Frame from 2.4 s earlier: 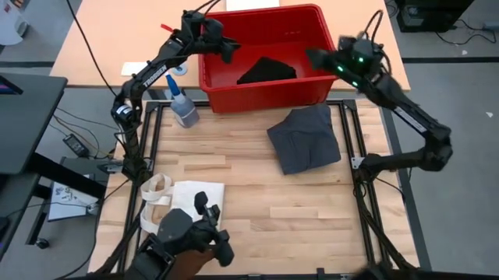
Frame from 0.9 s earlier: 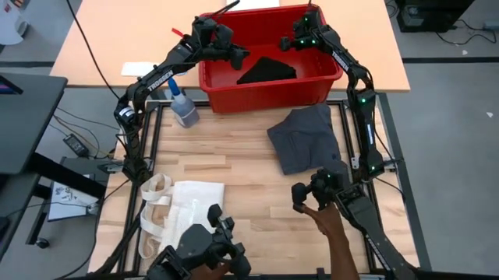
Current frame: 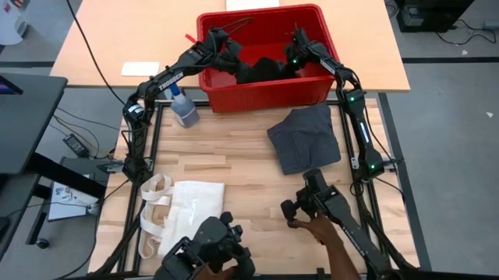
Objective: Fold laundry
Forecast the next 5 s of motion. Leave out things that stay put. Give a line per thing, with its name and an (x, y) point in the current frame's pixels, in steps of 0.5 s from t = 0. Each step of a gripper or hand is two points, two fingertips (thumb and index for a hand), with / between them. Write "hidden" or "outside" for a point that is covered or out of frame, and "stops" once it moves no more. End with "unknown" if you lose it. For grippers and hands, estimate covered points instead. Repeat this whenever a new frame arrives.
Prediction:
black folded garment: (266, 74) (267, 68) (270, 69) (279, 97) (288, 124) (297, 136) (306, 143) (310, 146) (306, 140) stops
hand on the left: (236, 269)/(227, 259) (225, 264)/(215, 253) (216, 260)/(205, 250) (210, 264)/(200, 254) (204, 268)/(195, 258) (205, 271)/(196, 262) (208, 273)/(199, 265) outside outside outside outside
hand on the right: (291, 222)/(305, 208) (299, 219)/(310, 206) (306, 215)/(314, 205) outside outside outside outside outside outside outside outside
robot's left gripper: (251, 69)/(255, 72) (250, 64)/(253, 67) (237, 50)/(241, 53) (232, 48)/(235, 51) (231, 45)/(234, 49) (236, 57)/(239, 62) (235, 56)/(238, 61) (243, 58)/(245, 63) (248, 64)/(251, 70) (263, 83)/(264, 90) (285, 126)/(285, 132)
robot's right gripper: (271, 74)/(281, 71) (272, 78)/(274, 78) (276, 51)/(277, 51) (283, 48)/(284, 48) (292, 101)/(293, 101) (309, 131)/(311, 129) (315, 105)/(329, 98) (302, 138)/(309, 127) (306, 129)/(316, 117) (309, 105)/(321, 94) (313, 119)/(325, 113)

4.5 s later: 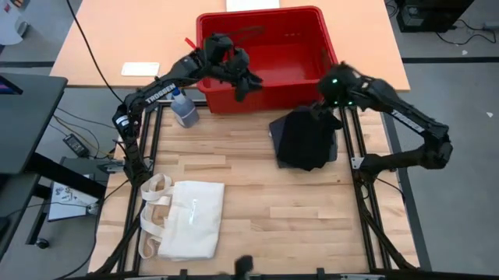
robot's left gripper: (263, 83)/(264, 90) (285, 126)/(285, 132) (293, 143)/(292, 149) (291, 139)/(292, 146) (289, 138)/(291, 144) (292, 141)/(293, 147) (280, 129)/(281, 135) (287, 131)/(285, 134) (288, 139)/(287, 143) (265, 120)/(268, 124) (275, 129)/(277, 131)
robot's right gripper: (309, 105)/(321, 94) (313, 119)/(325, 113) (316, 136)/(325, 134) (316, 153)/(328, 150) (305, 149)/(318, 148) (293, 141)/(308, 138) (302, 138)/(306, 137) (308, 134)/(310, 133) (314, 138)/(315, 137) (312, 140)/(313, 140) (308, 136)/(309, 135)

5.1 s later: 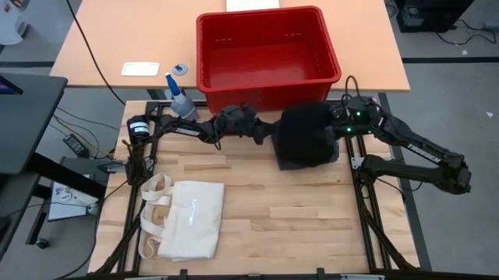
black folded garment: (306, 134) (297, 120) (297, 121) (296, 121) (297, 121) (297, 121) (297, 121) (297, 121) (298, 123) (302, 135) (308, 140)
robot's left gripper: (276, 125)/(278, 128) (274, 115)/(273, 118) (275, 115)/(274, 119) (277, 116)/(276, 121) (284, 113)/(284, 119) (285, 114)/(285, 115) (285, 115)/(285, 116) (285, 114)/(285, 119) (285, 115)/(285, 120) (283, 128)/(284, 135) (275, 124)/(278, 133)
robot's right gripper: (309, 133)/(309, 132) (303, 119)/(303, 118) (303, 121)/(303, 121) (303, 120)/(303, 119) (303, 118)/(303, 117) (302, 120)/(301, 120) (301, 120)/(301, 119) (302, 120)/(301, 120) (301, 122)/(301, 122) (304, 132)/(305, 132) (309, 142)/(312, 141)

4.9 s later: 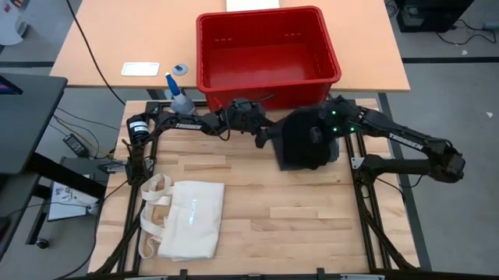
robot's left gripper: (276, 124)/(280, 134) (274, 119)/(277, 128) (274, 117)/(277, 127) (274, 117)/(277, 127) (274, 117)/(277, 127) (274, 117)/(277, 126) (261, 103)/(265, 113) (247, 96)/(252, 107) (231, 102)/(234, 110) (211, 123)/(215, 129) (206, 132)/(211, 137)
robot's right gripper: (308, 140)/(310, 139) (313, 146)/(322, 144) (315, 140)/(325, 137) (314, 141)/(324, 138) (316, 142)/(326, 139) (326, 134)/(338, 130) (336, 114)/(348, 110) (357, 114)/(368, 111) (361, 112)/(368, 111) (350, 114)/(355, 113) (348, 119)/(351, 119)

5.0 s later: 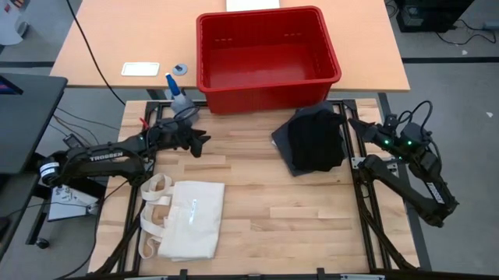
robot's left gripper: (206, 132)/(211, 137) (205, 136)/(210, 140) (215, 128)/(218, 134) (246, 131)/(248, 136) (270, 134)/(273, 139) (274, 125)/(278, 132) (271, 119)/(276, 125) stops
robot's right gripper: (348, 119)/(351, 119) (347, 120)/(350, 120) (337, 118)/(339, 119) (318, 110)/(327, 110) (327, 126)/(338, 123) (336, 144)/(348, 140) (326, 132)/(338, 127) (323, 124)/(335, 121) (318, 124)/(330, 131) stops

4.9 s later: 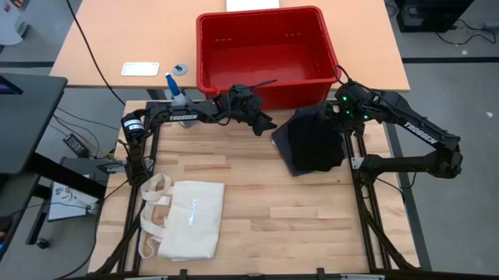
robot's left gripper: (272, 119)/(276, 126) (272, 119)/(276, 126) (272, 119)/(276, 126) (272, 119)/(276, 126) (276, 115)/(282, 119) (257, 107)/(259, 115) (210, 85)/(218, 92) (191, 105)/(199, 114) (155, 98)/(166, 106) (171, 120)/(180, 124) (181, 138)/(190, 140)
robot's right gripper: (319, 123)/(331, 129) (323, 112)/(336, 118) (322, 114)/(335, 113) (327, 117)/(340, 113) (339, 113)/(352, 110) (342, 111)/(355, 109) (344, 109)/(356, 107) (344, 108)/(357, 107) (337, 113)/(349, 111) (326, 125)/(334, 124) (328, 124)/(333, 124)

